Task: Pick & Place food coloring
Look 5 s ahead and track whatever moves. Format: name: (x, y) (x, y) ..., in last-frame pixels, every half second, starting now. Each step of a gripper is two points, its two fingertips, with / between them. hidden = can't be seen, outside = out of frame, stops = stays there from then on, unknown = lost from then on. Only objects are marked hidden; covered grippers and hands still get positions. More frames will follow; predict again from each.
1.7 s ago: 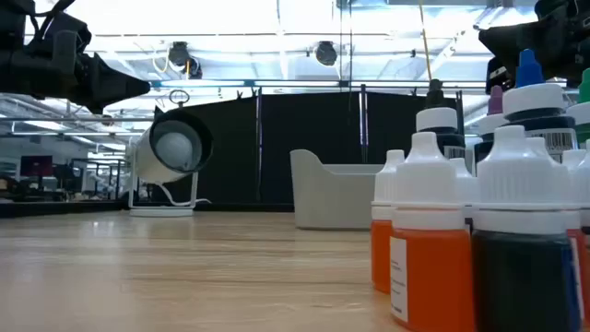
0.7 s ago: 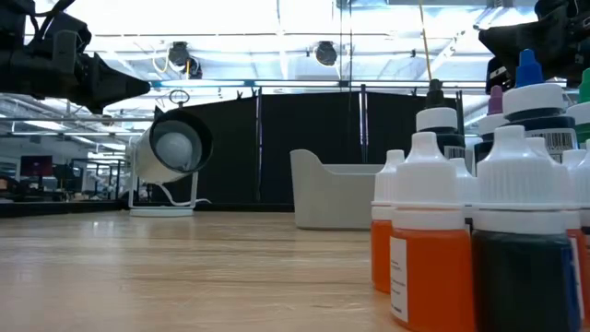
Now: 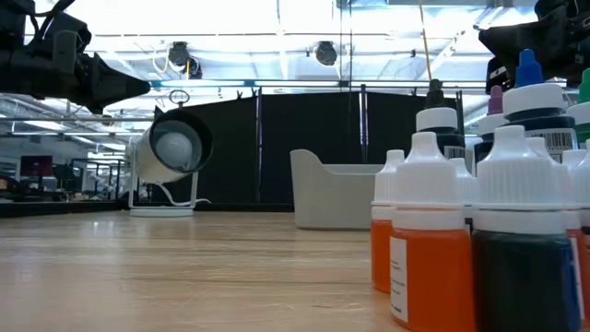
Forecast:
robot's right gripper: (483, 60)/(483, 60) (483, 60)/(483, 60) (483, 60)/(483, 60) (483, 60)/(483, 60) (483, 60)/(483, 60) (483, 60)/(483, 60) (483, 60)/(483, 60) (483, 60)/(483, 60) (483, 60)/(483, 60) (484, 43)/(484, 43) (457, 9)/(457, 9)

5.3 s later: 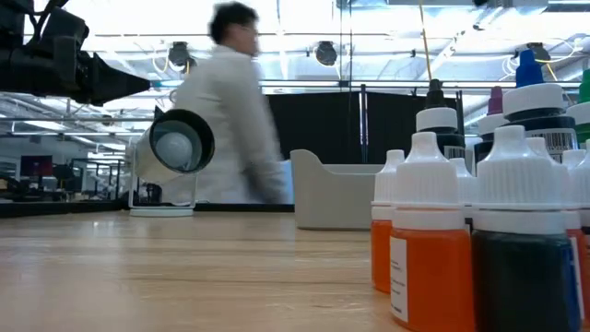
green-capped food coloring bottle: (588, 166) (588, 166) (588, 166) (588, 166) (588, 166) (588, 166) (588, 166) (588, 166) (588, 166) (575, 154) (504, 102)
robot's right gripper: outside outside outside outside/(576, 34) outside/(572, 94) outside/(563, 124) outside/(563, 124) outside/(563, 145) outside/(577, 143) outside/(583, 145) outside/(576, 61)

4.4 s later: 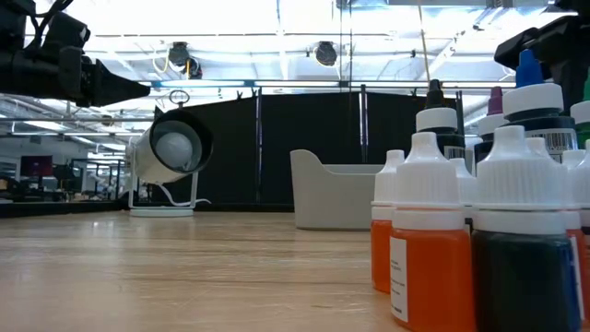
green-capped food coloring bottle: (588, 164) (518, 113) (448, 61) (377, 9) (352, 65) (327, 121) (313, 160) (315, 172) (316, 177) stops
robot's right gripper: outside/(578, 143) outside/(586, 89) outside outside/(372, 13) (324, 83)/(320, 88) (313, 129)/(309, 131) (312, 152)/(308, 152) (312, 170)/(308, 168) (311, 127)/(308, 126) outside outside/(480, 16)

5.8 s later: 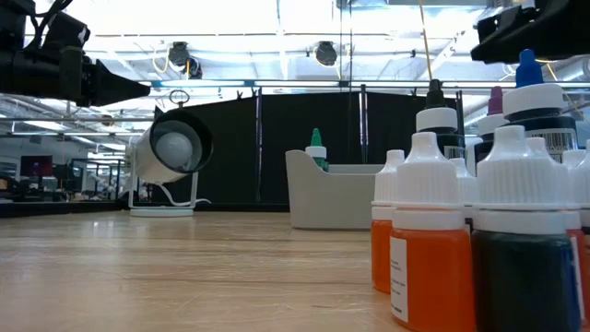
black-capped food coloring bottle: (439, 168) (439, 168) (439, 168) (439, 168) (439, 168) (439, 168) (439, 168) (439, 168) (428, 146) (414, 119) (388, 102)
robot's left gripper: (154, 91)/(154, 91) (155, 78)/(155, 77) (208, 52)/(208, 51) outside (470, 8)/outside (450, 88)/(475, 70) (441, 119)/(469, 104) (441, 134)/(466, 125) (440, 136)/(456, 131) (434, 128)/(445, 124) (381, 40)/(389, 32)
robot's right gripper: (494, 52)/(478, 56) (496, 48)/(496, 48) (495, 53)/(495, 53) (496, 52)/(496, 52) (500, 62)/(500, 62) stops

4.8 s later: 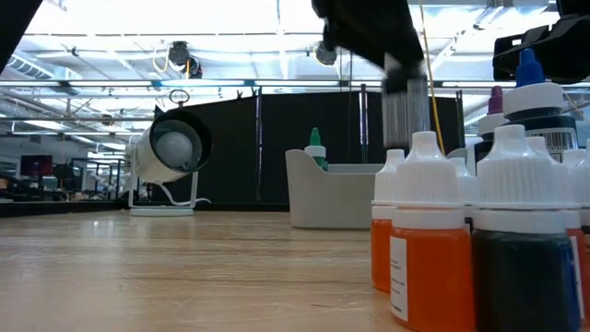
black-capped food coloring bottle: (406, 103) (361, 101) (333, 120) (320, 149) (314, 172) (322, 177) stops
robot's left gripper: (408, 73)/(416, 64) (352, 71)/(360, 67) (329, 110)/(340, 111) (325, 128)/(337, 129) (314, 149)/(326, 152) (321, 148)/(338, 153) (322, 140)/(342, 144) (324, 141)/(344, 143) (324, 145)/(343, 147) (320, 158)/(337, 161) (322, 167)/(340, 170)

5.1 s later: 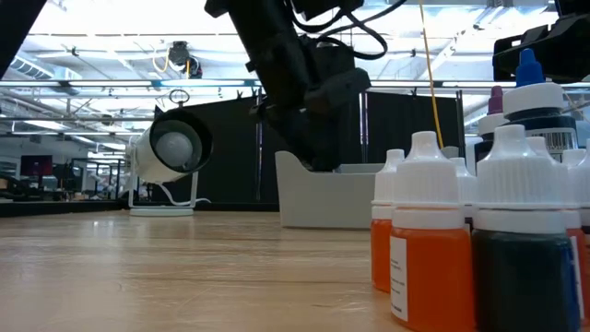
robot's left gripper: (322, 167)/(340, 169) (318, 155)/(335, 155) (317, 155)/(334, 155) (320, 150)/(339, 151) (329, 144)/(353, 144) (328, 143)/(353, 143) (327, 144)/(351, 145) (325, 145)/(348, 148) (326, 148)/(349, 152) (334, 151)/(343, 152) (330, 149)/(339, 151)

